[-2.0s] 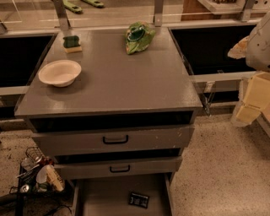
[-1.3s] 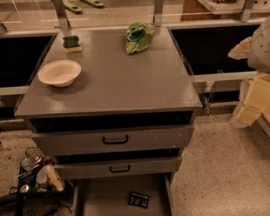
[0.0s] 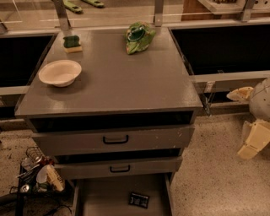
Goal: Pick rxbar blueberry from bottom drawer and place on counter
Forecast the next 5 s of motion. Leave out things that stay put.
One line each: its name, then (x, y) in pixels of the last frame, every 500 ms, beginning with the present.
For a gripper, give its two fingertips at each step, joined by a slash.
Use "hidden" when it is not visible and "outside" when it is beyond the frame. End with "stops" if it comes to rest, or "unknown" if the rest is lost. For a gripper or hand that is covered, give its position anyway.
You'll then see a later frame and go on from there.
robot gripper: (227, 96)/(239, 155) (227, 95)/(239, 157) (225, 92)/(238, 162) (223, 97)/(236, 166) (217, 110)/(229, 177) (211, 121)/(223, 186) (208, 128)/(219, 192) (205, 134)/(218, 198) (201, 141)/(214, 206) (196, 151)/(208, 213) (190, 159)/(203, 214)

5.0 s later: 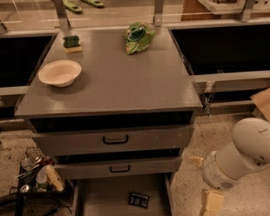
robot gripper: (190, 159)/(203, 214) (185, 165)/(200, 214) (186, 166)/(198, 214) (179, 166)/(185, 214) (174, 165)/(176, 214) (172, 167)/(170, 214) (167, 175)/(167, 214) (162, 178)/(163, 214) (158, 181)/(159, 214) (156, 183)/(156, 214) (154, 185)/(154, 214)

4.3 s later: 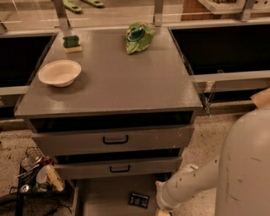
robot gripper: (156, 182)/(157, 214) (154, 184)/(155, 214) (153, 186)/(153, 214) (151, 187)/(151, 214) (148, 186)/(148, 214) (149, 185)/(148, 214) (147, 185)/(146, 214) (144, 186)/(144, 214) (142, 187)/(140, 214) stops

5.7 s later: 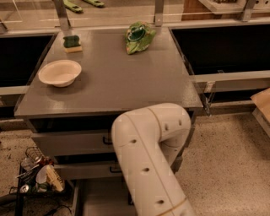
robot gripper: (141, 187)/(139, 214) (138, 187)/(138, 214) (138, 188)/(138, 214) (140, 186)/(138, 214) (142, 186)/(139, 214) (143, 188)/(140, 214) (146, 190)/(140, 214) (145, 190)/(140, 214) (144, 190)/(138, 214) stops

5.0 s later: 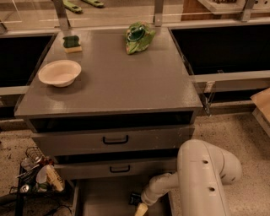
robot gripper: (143, 189)/(136, 214) (142, 189)/(136, 214) (142, 189)/(136, 214) (141, 191)/(137, 211) (141, 193)/(139, 206) (141, 194)/(139, 207) (140, 197)/(138, 209) (140, 198)/(138, 210) (139, 197)/(137, 209) (139, 196)/(137, 209) (140, 194)/(137, 207)

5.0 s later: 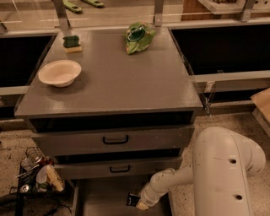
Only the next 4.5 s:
dark blue rxbar snack bar: (137, 201) (135, 198) (135, 194) (144, 191) (147, 189) (149, 184) (150, 178) (151, 171) (153, 167) (153, 167)
robot gripper: (140, 194)/(137, 207) (138, 191)/(135, 204) (138, 187)/(135, 201) (148, 184)/(145, 198) (151, 182)/(148, 197) (152, 176)/(149, 192) (153, 169)/(151, 186) (154, 163)/(151, 180) (157, 158)/(153, 176) (157, 159)/(154, 177)

